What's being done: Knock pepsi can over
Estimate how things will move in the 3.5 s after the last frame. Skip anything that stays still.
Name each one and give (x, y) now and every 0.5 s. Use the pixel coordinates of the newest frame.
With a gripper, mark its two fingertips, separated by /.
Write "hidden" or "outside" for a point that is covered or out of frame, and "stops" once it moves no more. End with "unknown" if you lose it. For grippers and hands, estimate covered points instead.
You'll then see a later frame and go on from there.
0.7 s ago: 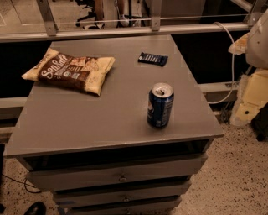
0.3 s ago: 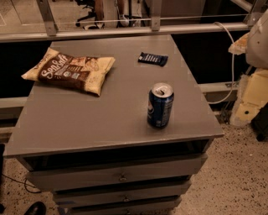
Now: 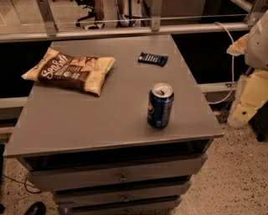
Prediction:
blue Pepsi can: (160, 106) (160, 106) (160, 106) (160, 106) (159, 105) (154, 101) (134, 97) (127, 91)
robot gripper: (232, 124)/(227, 51) (210, 127)/(211, 63) (189, 127)/(193, 70) (171, 126)/(177, 74) (159, 124)/(165, 74) (146, 115)/(151, 66) (132, 96)/(139, 48) (137, 90)/(143, 42)

